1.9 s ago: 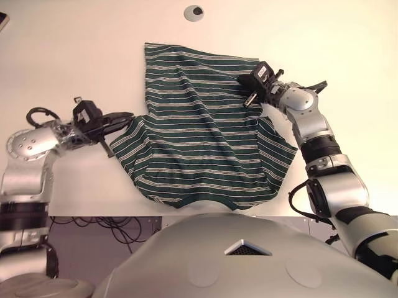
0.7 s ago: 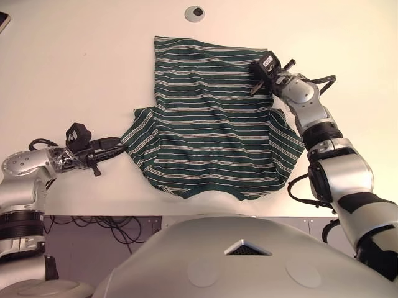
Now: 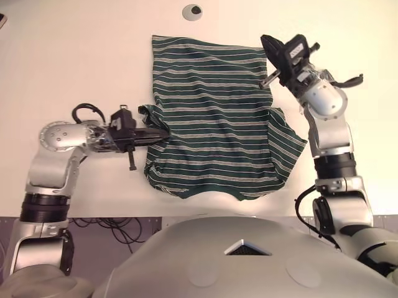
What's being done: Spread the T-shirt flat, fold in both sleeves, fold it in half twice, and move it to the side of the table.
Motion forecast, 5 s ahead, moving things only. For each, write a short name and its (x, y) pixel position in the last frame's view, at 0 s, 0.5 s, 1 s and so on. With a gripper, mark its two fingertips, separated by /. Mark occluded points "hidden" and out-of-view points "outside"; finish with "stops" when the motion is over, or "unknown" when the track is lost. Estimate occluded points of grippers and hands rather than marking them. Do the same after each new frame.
green striped T-shirt: (216, 121) (216, 122) (216, 122) (215, 121) (210, 120) (208, 120) (208, 120) (208, 120) (208, 124) (208, 134) (206, 103)
left gripper: (169, 132)/(169, 136) (185, 153)/(185, 160) (176, 130)/(180, 141) (175, 145)/(175, 151) (174, 147)/(172, 151) (158, 141)/(161, 157) (161, 148)/(163, 162) (169, 158)/(169, 166) (175, 168)/(173, 173) (168, 162)/(167, 168) (163, 87)/(163, 92)
right gripper: (261, 39)/(264, 35) (292, 138)/(303, 135) (293, 142)/(300, 140) (275, 132)/(280, 129) (239, 154)/(242, 150) (251, 152)/(260, 138) (257, 157)/(264, 144) (258, 167)/(261, 158) (260, 178)/(260, 173) (263, 169)/(264, 164) (261, 87)/(263, 81)

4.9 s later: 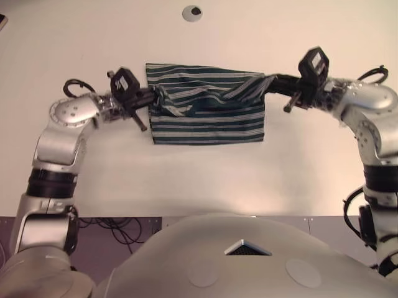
green striped T-shirt: (207, 106) (203, 95) (205, 94) (206, 94) (207, 94) (206, 96) (204, 98) (201, 104) (196, 112) (195, 113) (196, 122)
left gripper: (161, 91)/(160, 96) (169, 70)/(171, 76) (180, 84)/(181, 89) (192, 98)/(191, 101) (200, 109)/(199, 112) (196, 113)/(195, 116) (192, 117)/(191, 120) (180, 115)/(179, 118) (168, 76)/(170, 83) (143, 118)/(143, 133) (151, 144)/(151, 158)
right gripper: (265, 86)/(267, 79) (244, 91)/(246, 86) (255, 82)/(258, 78) (266, 74)/(269, 70) (272, 68)/(274, 64) (255, 70)/(256, 66) (238, 73)/(237, 67) (236, 92)/(237, 87) (241, 124)/(244, 119) (230, 172)/(235, 152) (229, 183)/(233, 165)

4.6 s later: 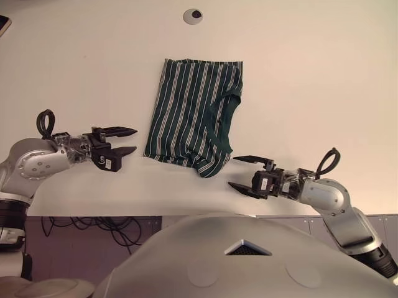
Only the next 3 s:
green striped T-shirt: (195, 113) (197, 124) (198, 135) (199, 129) (199, 113) (189, 104) (189, 104)
left gripper: (137, 131)/(137, 148) (154, 147)/(154, 161) (171, 163)/(171, 174) (180, 136)/(180, 145) (179, 88)/(179, 94) (163, 71)/(165, 75) (167, 65)/(170, 70)
right gripper: (228, 183)/(233, 158) (230, 183)/(233, 166) (232, 183)/(234, 174) (235, 151)/(236, 145) (238, 105)/(242, 99) (235, 89)/(240, 85) (189, 74)/(192, 71)

